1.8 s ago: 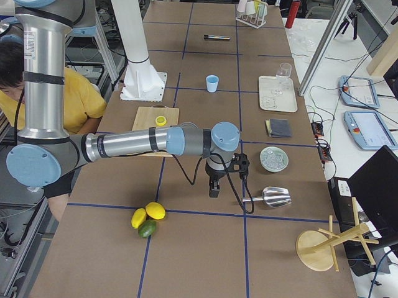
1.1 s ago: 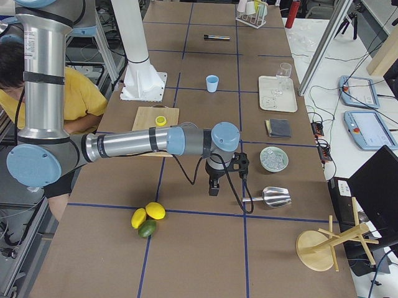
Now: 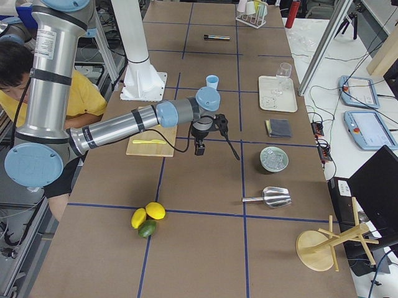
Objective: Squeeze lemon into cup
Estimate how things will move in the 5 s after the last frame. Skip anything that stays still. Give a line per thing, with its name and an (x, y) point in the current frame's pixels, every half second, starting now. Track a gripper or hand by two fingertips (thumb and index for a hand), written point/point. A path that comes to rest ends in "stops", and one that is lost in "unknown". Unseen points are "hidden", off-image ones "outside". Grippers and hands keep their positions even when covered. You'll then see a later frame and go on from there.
hand on the left: outside outside (42, 124)/(47, 132) (46, 134)/(45, 144) (50, 141)/(47, 150) (57, 140)/(55, 145) (59, 139)/(58, 145) (60, 138)/(60, 145) (61, 137)/(62, 145) (57, 132)/(58, 140) (53, 127)/(54, 137)
hand on the right: outside outside (40, 119)/(35, 129) (51, 133)/(46, 140) (58, 142)/(54, 147) (59, 142)/(54, 147) (60, 142)/(55, 147) (61, 141)/(56, 148) (61, 140)/(56, 148) (55, 136)/(51, 148) (49, 131)/(47, 148)
robot's right gripper: (191, 128)/(193, 145) (175, 109)/(176, 123) (164, 106)/(163, 118) (162, 111)/(161, 123) (163, 115)/(161, 126) (162, 117)/(160, 128) (161, 117)/(159, 128) (160, 117)/(158, 127) (160, 116)/(158, 124) (160, 114)/(159, 121) (159, 114)/(158, 120)

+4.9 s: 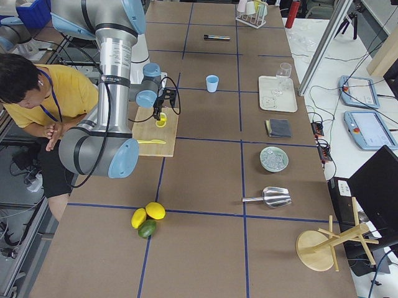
yellow lemon slice: (162, 116) (162, 115) (166, 110) (179, 97) (192, 84) (200, 79) (207, 77) (214, 75) hidden hidden hidden
hand on the left: (53, 127)/(55, 137) (52, 127)/(51, 140) (53, 131)/(50, 145) (56, 142)/(54, 156) (60, 153)/(58, 166) (61, 156)/(59, 170) (61, 156)/(59, 172) (60, 157)/(60, 174) (60, 153)/(59, 170) (59, 148)/(59, 166) (58, 146)/(58, 163)
hand on the right: (50, 132)/(47, 149) (47, 129)/(44, 145) (48, 130)/(44, 145) (54, 141)/(51, 155) (61, 153)/(58, 165) (62, 156)/(60, 169) (62, 156)/(60, 172) (62, 157)/(61, 174) (59, 153)/(60, 170) (56, 148)/(59, 166) (55, 145)/(58, 164)
robot's left gripper: outside outside outside outside outside outside outside outside outside outside/(218, 0) (223, 13)/(220, 17)
robot's right gripper: (159, 114)/(158, 120) (159, 112)/(158, 118) (161, 106)/(160, 112) (168, 93)/(167, 101) (187, 81)/(185, 88) (205, 73)/(203, 79) (212, 71)/(210, 78) (213, 72)/(211, 79) (214, 70)/(210, 81) (218, 72)/(213, 84) (222, 94)/(219, 108)

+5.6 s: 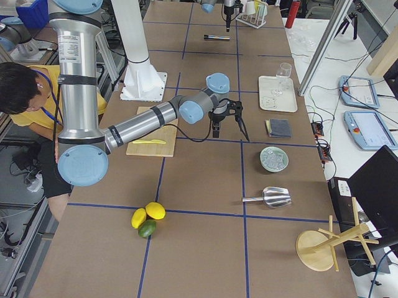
steel muddler with black tip: (216, 37) (217, 37) (217, 36) (217, 36) (215, 39) (213, 42) (213, 48) (213, 55) (214, 62) (215, 65) (216, 67)
robot's left gripper: (226, 27)/(226, 32) (223, 34)/(223, 39) (222, 37)/(221, 41) (223, 37)/(222, 39) (224, 32)/(223, 34) (222, 41)/(219, 42) (220, 47)/(217, 47) (219, 54)/(216, 55) (219, 55)/(216, 57) (221, 56)/(219, 58) (221, 60)/(219, 63)
robot's right gripper: (216, 121)/(216, 136) (215, 123)/(214, 139) (215, 123)/(214, 139) (215, 123)/(214, 139) (216, 123)/(214, 139) (216, 125)/(215, 142) stops

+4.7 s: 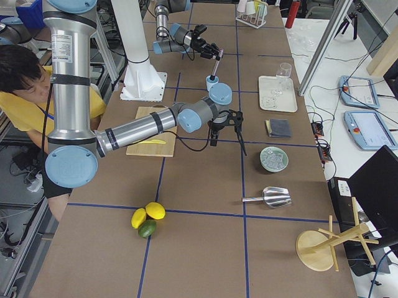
steel muddler with black tip: (216, 65) (216, 68) (215, 72) (215, 73) (215, 74) (216, 68) (219, 57) (221, 46) (225, 38) (229, 30) (228, 28)
robot's left gripper: (221, 57)/(219, 59) (221, 62)/(219, 65) (220, 66)/(218, 69) (219, 67)/(216, 70) (218, 68)/(216, 70) (218, 65)/(216, 68) (217, 46)/(214, 48) (226, 36)/(224, 38) (238, 36)/(236, 39) (242, 30)/(240, 33) (234, 26)/(232, 29)
robot's right gripper: (215, 127)/(213, 144) (215, 127)/(213, 143) (216, 127)/(213, 144) (216, 128)/(213, 144) (216, 128)/(213, 145) (216, 128)/(213, 144) (216, 127)/(213, 144) (217, 127)/(214, 143) (219, 126)/(216, 143) (220, 128)/(217, 145) (219, 137)/(215, 154)

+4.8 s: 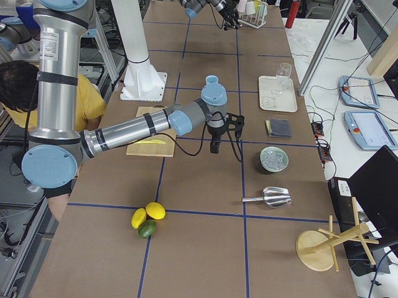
steel muddler with black tip: (231, 26) (224, 32) (217, 37) stops
robot's left gripper: (238, 26)/(236, 29) (226, 30)/(225, 33) (221, 37)/(221, 39) (221, 39)/(221, 41) (221, 39)/(220, 41) (220, 40)/(220, 42) (222, 35)/(221, 41) (230, 15)/(227, 21) outside outside outside
robot's right gripper: (220, 134)/(216, 151) (217, 141)/(212, 158) (216, 142)/(211, 160) (216, 143)/(211, 160) (215, 144)/(211, 162) (216, 145)/(211, 162) (216, 144)/(211, 162) (217, 155)/(214, 173) (217, 168)/(215, 187) (216, 175)/(215, 194) (217, 175)/(215, 195)

